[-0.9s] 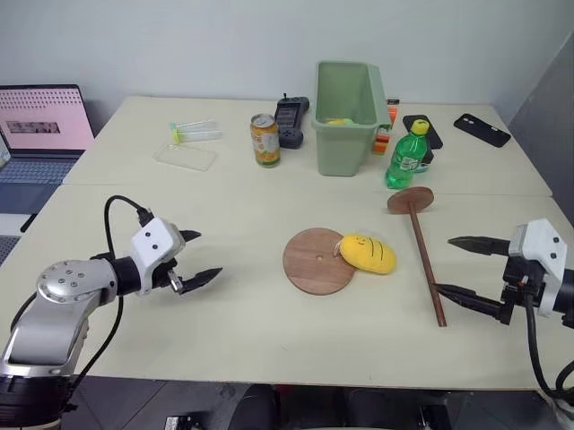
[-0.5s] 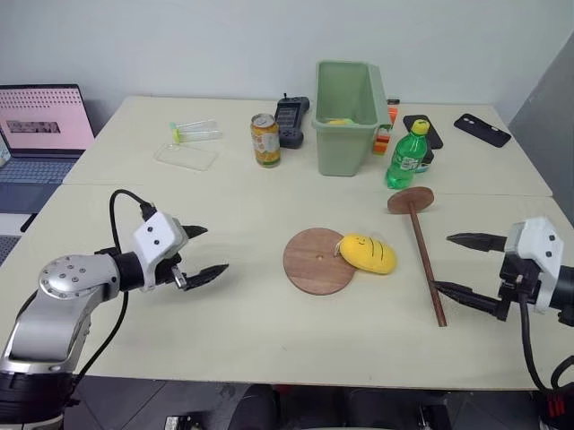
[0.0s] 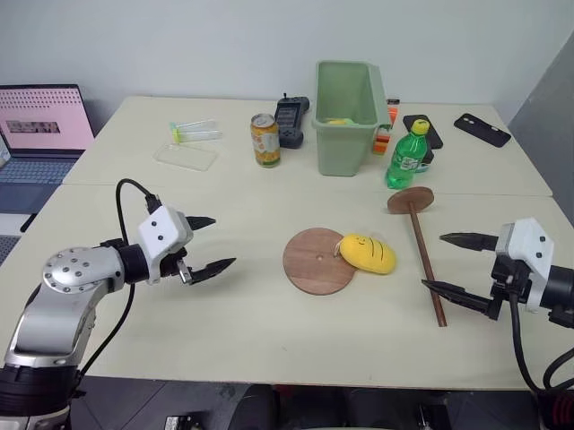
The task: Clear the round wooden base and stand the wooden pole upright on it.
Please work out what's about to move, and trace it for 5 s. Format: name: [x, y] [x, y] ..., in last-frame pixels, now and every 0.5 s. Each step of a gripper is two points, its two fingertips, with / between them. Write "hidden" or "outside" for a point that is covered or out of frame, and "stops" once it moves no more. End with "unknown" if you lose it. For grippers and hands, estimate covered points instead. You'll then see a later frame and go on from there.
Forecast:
yellow plush toy: [368, 254] [368, 254] [371, 254] [373, 254] [375, 254] [373, 215] [202, 170] [148, 175] [153, 208] [155, 207] [150, 209]
left gripper: [217, 220]/[237, 258] [244, 224]/[259, 267] [301, 224]/[308, 269] [361, 231]/[359, 271] [377, 241]/[377, 263] [364, 204]/[369, 216] [193, 164]/[200, 168] [143, 171]/[152, 172] [141, 185]/[149, 179] [157, 150]/[197, 173] [310, 211]/[316, 261]
right gripper: [439, 237]/[421, 280] [429, 235]/[412, 281] [429, 247]/[411, 293] [435, 259]/[415, 304] [437, 258]/[414, 302] [427, 247]/[406, 295] [374, 201]/[358, 254] [346, 198]/[336, 251] [344, 205]/[336, 256] [368, 197]/[355, 245] [430, 203]/[396, 219]

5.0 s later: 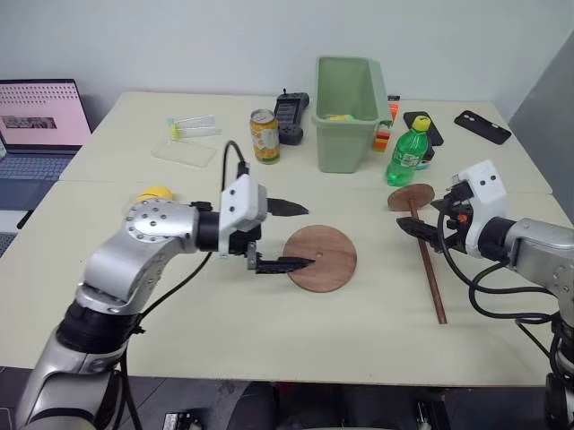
wooden pole with disc top: [421, 239] [419, 238] [421, 238] [428, 237] [413, 184] [364, 143] [331, 163] [322, 171] [321, 175] [322, 180] [325, 184]
left gripper: [310, 211]/[316, 261] [337, 213]/[340, 264] [352, 227]/[353, 279] [351, 228]/[352, 279] [317, 226]/[319, 274] [271, 243]/[275, 288] [276, 243]/[280, 288] [276, 240]/[281, 284] stops
right gripper: [430, 203]/[396, 219] [418, 212]/[397, 225] [410, 213]/[397, 223] [413, 218]/[405, 227] [399, 166]/[392, 173] [344, 146]/[336, 152] [312, 166]/[304, 169] [303, 174]/[295, 177] [303, 178]/[296, 182] [305, 183]/[298, 187] [309, 187]/[301, 192]

